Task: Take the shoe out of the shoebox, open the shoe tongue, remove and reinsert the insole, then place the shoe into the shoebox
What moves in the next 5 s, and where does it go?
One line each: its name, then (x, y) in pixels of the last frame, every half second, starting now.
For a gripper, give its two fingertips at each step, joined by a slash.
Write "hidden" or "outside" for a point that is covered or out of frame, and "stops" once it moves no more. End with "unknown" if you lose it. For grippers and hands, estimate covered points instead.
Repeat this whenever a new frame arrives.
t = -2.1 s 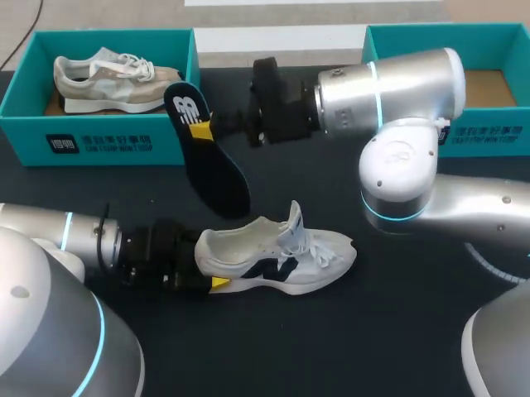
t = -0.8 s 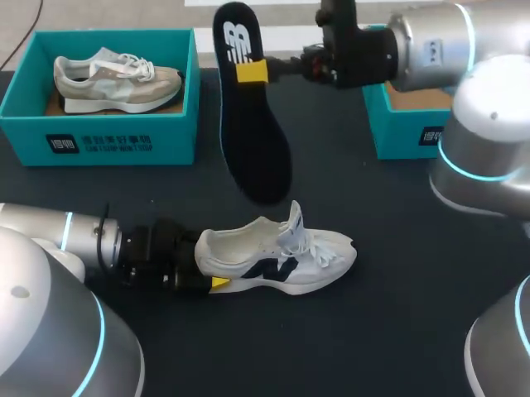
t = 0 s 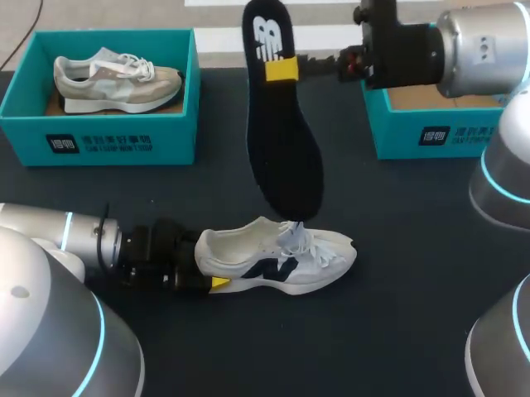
black and blue insole: (282, 112) (308, 126) (323, 135) stops
robot's left gripper: (228, 249)/(229, 283) (228, 249)/(229, 283) (228, 249)/(229, 283) (227, 249)/(228, 282) (222, 242)/(221, 280) (219, 236)/(219, 275) (215, 232)/(214, 272) (215, 227)/(213, 267) (217, 224)/(213, 265) (220, 219)/(216, 259) (222, 221)/(219, 260)
robot's right gripper: (265, 77)/(265, 77) (304, 77)/(304, 78) (309, 94)/(309, 94) stops

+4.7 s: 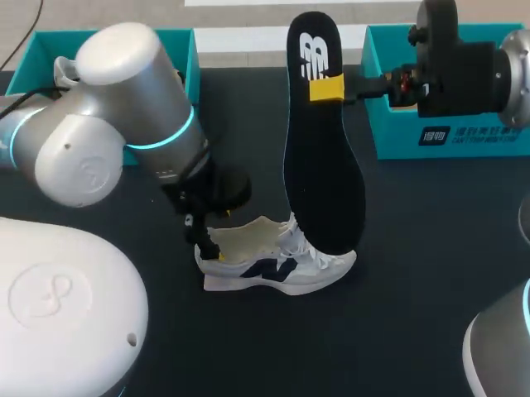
white sneaker with black logo: (276, 258) (276, 258) (276, 258) (276, 258) (276, 258) (274, 256) (271, 251) (267, 246) (268, 243) (277, 241) (289, 243)
robot's left gripper: (223, 220)/(219, 259) (223, 222)/(220, 261) (226, 222)/(225, 260) (247, 203)/(251, 240) (262, 220)/(266, 253) (261, 237)/(262, 243) (263, 227)/(263, 228) (265, 223)/(264, 224) (264, 227)/(262, 227) (277, 222)/(275, 222) (295, 227)/(294, 227)

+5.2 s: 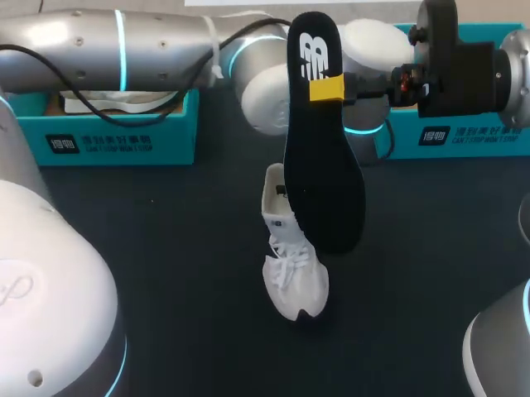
white sneaker with black logo: (294, 245) (291, 252) (287, 256) (282, 259) stops
black and blue insole: (323, 138) (323, 138) (323, 138) (323, 138) (339, 134) (364, 128) (390, 122) (392, 122) (377, 127) (370, 130) (345, 128)
robot's left gripper: (302, 230)/(300, 230) (299, 240)/(298, 240) (290, 243)/(289, 243) (302, 244)/(287, 241) (330, 202)/(287, 204) (326, 167)/(281, 179) (316, 137)/(271, 156) (301, 108)/(261, 137) (282, 105)/(250, 141) (275, 94)/(254, 134) (274, 99)/(262, 141)
robot's right gripper: (309, 96)/(310, 96) (310, 96)/(310, 96) (310, 96)/(310, 96) (310, 96)/(310, 96) (310, 96)/(310, 96) (340, 70)/(340, 71) (398, 69)/(398, 70) (393, 84)/(393, 85) (379, 82)/(379, 84) (372, 90)/(372, 92) (345, 89)/(345, 90)

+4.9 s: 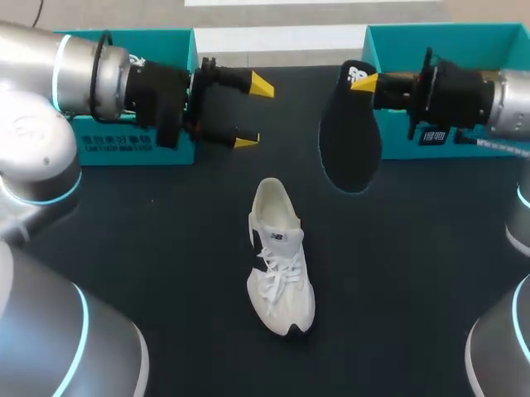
black and blue insole: (351, 130) (323, 122) (306, 119) (302, 115) (289, 116) (268, 119) (261, 123) (254, 129) (251, 130) (258, 122) (257, 119)
robot's left gripper: (272, 98)/(259, 140) (286, 103)/(281, 139) (304, 116)/(301, 135) (308, 123)/(307, 126) (285, 110)/(285, 114) (264, 127)/(264, 130) (263, 128)/(263, 131) (259, 124)/(259, 128) (255, 128)/(254, 132) (261, 119)/(260, 122) (259, 113)/(259, 115)
robot's right gripper: (350, 91)/(350, 93) (318, 87)/(318, 89) (300, 84)/(300, 85) (297, 88)/(297, 90) (318, 84)/(323, 113) (355, 92)/(356, 126) (362, 87)/(364, 123) stops

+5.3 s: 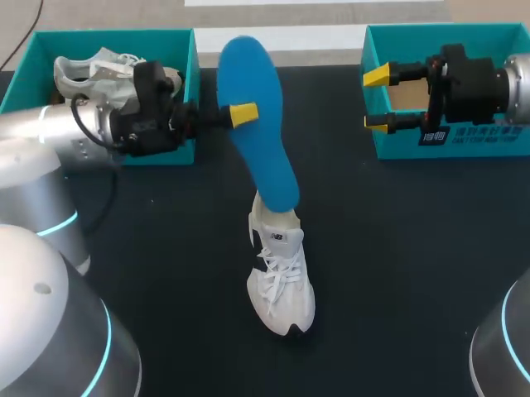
black and blue insole: (257, 121) (257, 136) (258, 147) (259, 148) (264, 149) (273, 148) (280, 145) stops
robot's left gripper: (256, 110)/(256, 111) (256, 117)/(256, 116) (258, 118)/(258, 116) (258, 118)/(258, 115) (265, 118)/(265, 116) (275, 119)/(275, 116) (285, 115)/(285, 112) stops
robot's right gripper: (362, 88)/(364, 123) (362, 88)/(364, 123) (362, 88)/(364, 123) (362, 88)/(364, 123) (354, 91)/(362, 128) (335, 86)/(358, 121) (327, 85)/(365, 116) (319, 104)/(363, 122) (285, 98)/(338, 111) (266, 107)/(326, 109) (262, 107)/(322, 100)

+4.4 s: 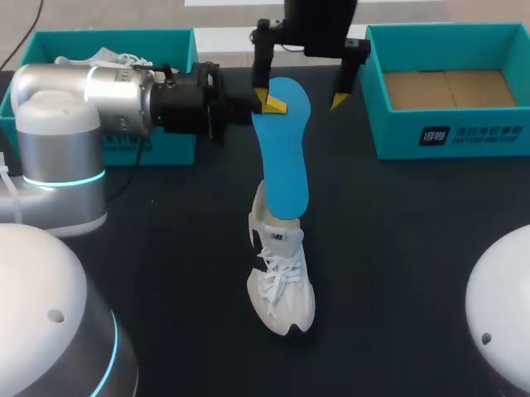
robot's right gripper: (266, 105)/(326, 109) (264, 107)/(325, 101) (262, 106)/(322, 100) (259, 104)/(320, 99) (288, 107)/(345, 110) (314, 106)/(364, 114) (318, 100)/(360, 115) (315, 95)/(349, 114) (324, 104)/(340, 129) (336, 96)/(344, 126) (334, 99)/(337, 131)

